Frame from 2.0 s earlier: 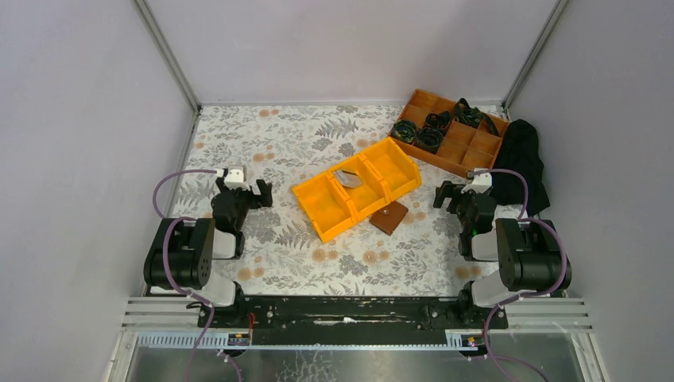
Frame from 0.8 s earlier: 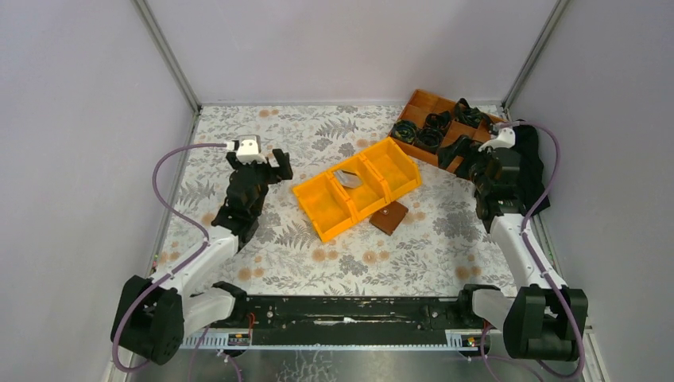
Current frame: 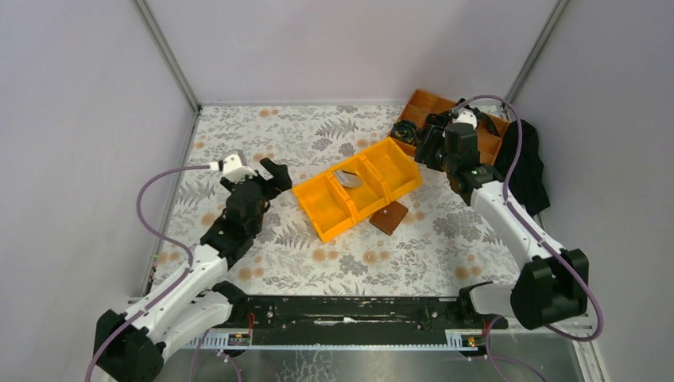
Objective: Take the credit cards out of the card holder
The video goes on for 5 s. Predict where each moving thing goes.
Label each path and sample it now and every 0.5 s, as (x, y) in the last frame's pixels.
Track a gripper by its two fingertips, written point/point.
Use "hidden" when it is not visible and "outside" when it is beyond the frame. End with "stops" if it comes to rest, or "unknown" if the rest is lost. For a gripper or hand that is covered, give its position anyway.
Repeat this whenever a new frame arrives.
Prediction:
robot's left gripper: (258, 176)/(285, 164) (276, 183)/(298, 175) (281, 193)/(300, 185) (288, 201)/(306, 192) (288, 206)/(306, 197) (286, 206)/(305, 198) (288, 209)/(306, 201) stops
robot's right gripper: (416, 149)/(432, 154) (401, 155)/(420, 160) (391, 164)/(416, 169) (400, 158)/(421, 160) (401, 152)/(423, 145) (398, 153)/(412, 148) (401, 155)/(406, 153) (403, 161)/(407, 160) (403, 169)/(413, 167) (402, 165)/(422, 162) (374, 192)/(390, 186)

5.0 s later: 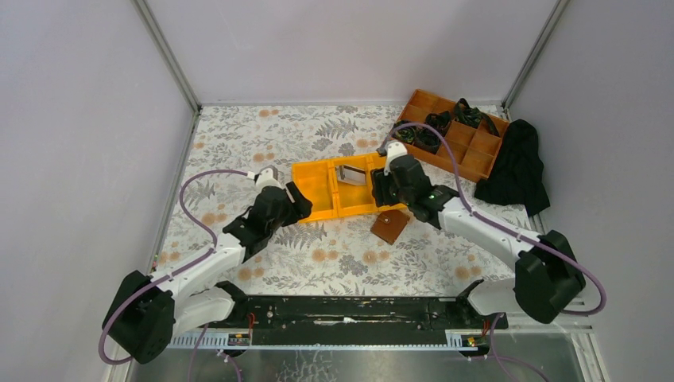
robot's left gripper: (292, 209)/(311, 202) (288, 207)/(307, 200) (288, 207)/(308, 202) (324, 218)/(345, 220) (329, 221)/(350, 225) (333, 220)/(355, 223) (339, 214)/(360, 215) (344, 205)/(366, 206) (346, 221)/(366, 226) stops
robot's right gripper: (373, 192)/(389, 186) (352, 190)/(369, 180) (372, 175)/(381, 172) (403, 208)/(403, 208) (387, 222)/(387, 222) (388, 232)/(388, 232) (392, 236)/(392, 236) (393, 238)/(394, 238) (392, 233)/(400, 233) (388, 229)/(402, 227) (384, 232)/(395, 230)

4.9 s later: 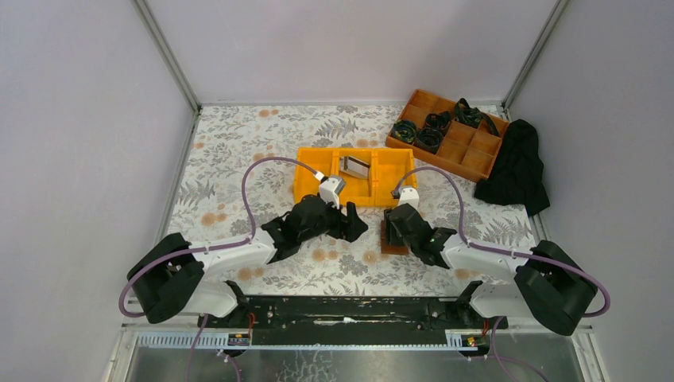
brown leather card holder: (395, 237) (387, 242) (386, 242) (385, 242) (386, 242) (386, 242) (386, 242) (385, 241) (377, 240) (367, 244) (369, 247)
robot's left gripper: (348, 218)/(368, 226) (346, 218)/(366, 226) (354, 222)/(374, 236) (365, 212)/(380, 233) (374, 224)/(384, 244) (376, 232)/(385, 252) (382, 237)/(384, 242) (383, 239)/(383, 239) (369, 232)/(369, 232) stops
robot's right gripper: (385, 231)/(398, 229) (383, 235)/(384, 234) (385, 230)/(390, 229) (392, 247)/(395, 246) (395, 247)/(398, 246) (395, 249)/(398, 248) (394, 248)/(397, 248) (393, 248)/(396, 248) (392, 248)/(396, 247) (389, 240)/(396, 239) (384, 241)/(390, 240)

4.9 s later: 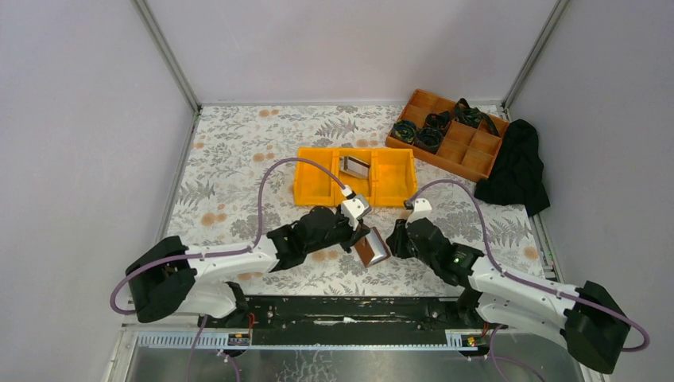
brown leather card holder: (371, 247) (359, 251) (345, 252) (339, 252) (338, 252) (338, 252) (338, 251) (338, 251) (338, 251) (335, 249) (329, 249)
robot's left gripper: (370, 230)/(370, 230) (354, 230)/(354, 230) (329, 221)/(337, 227) (320, 218)/(341, 228) (311, 224)/(339, 228) (307, 236)/(330, 232) (298, 241)/(320, 236) (305, 249)/(328, 246) (309, 252)/(330, 250) (302, 253)/(324, 249) (287, 251)/(308, 249)
robot's right gripper: (386, 240)/(392, 239) (357, 243)/(363, 241) (331, 253)/(336, 250) (326, 251)/(329, 250) (326, 251)/(329, 250) (324, 251)/(329, 249) (324, 250)/(329, 248) (326, 251)/(331, 249) (327, 251)/(333, 249) (331, 250)/(336, 248) (336, 249)/(340, 248)

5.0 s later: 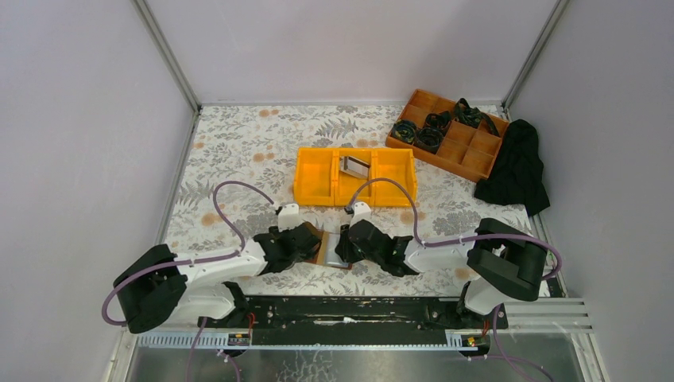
brown leather card holder: (329, 249) (329, 249) (333, 249) (337, 249) (335, 249) (336, 249) stops
robot's left gripper: (287, 251)/(308, 248) (301, 240)/(305, 240) (308, 246)/(332, 247) (317, 252)/(337, 253) (319, 241)/(338, 242) (330, 253)/(346, 253) (338, 254)/(353, 253) (343, 253)/(357, 252) (322, 255)/(338, 252) stops
robot's right gripper: (336, 249)/(340, 248) (332, 248)/(336, 246) (329, 248)/(333, 247) (331, 247)/(334, 246) (329, 246)/(332, 245) (328, 247)/(332, 246) (334, 248)/(337, 247) (339, 246)/(342, 245) (351, 239)/(363, 237) (350, 247)/(360, 245) (347, 245)/(351, 244)

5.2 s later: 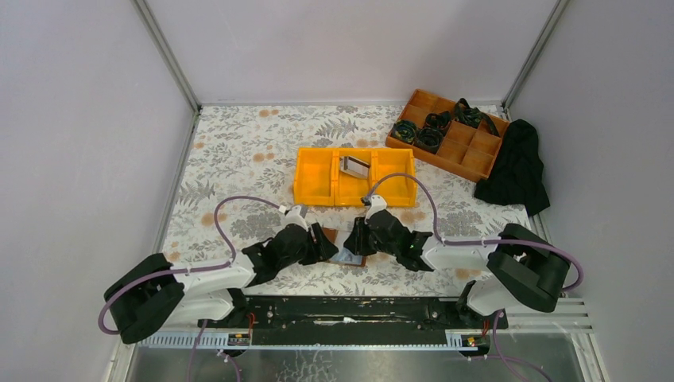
brown leather card holder: (341, 248) (327, 248) (317, 250) (311, 253) (308, 257) (305, 258) (313, 253) stops
robot's left gripper: (322, 253)/(337, 250) (309, 256)/(325, 253) (306, 255)/(323, 252) (303, 257)/(318, 255) (292, 239)/(308, 236) (294, 244)/(312, 241) (293, 241)/(310, 238) (294, 245)/(310, 242) (298, 262)/(303, 262) (302, 255)/(303, 255) (305, 240)/(307, 240)
robot's right gripper: (344, 244)/(348, 242) (331, 237)/(336, 235) (316, 238)/(321, 236) (303, 243)/(309, 241) (301, 251)/(307, 249) (302, 254)/(307, 252) (315, 245)/(319, 244) (338, 237)/(342, 236) stops

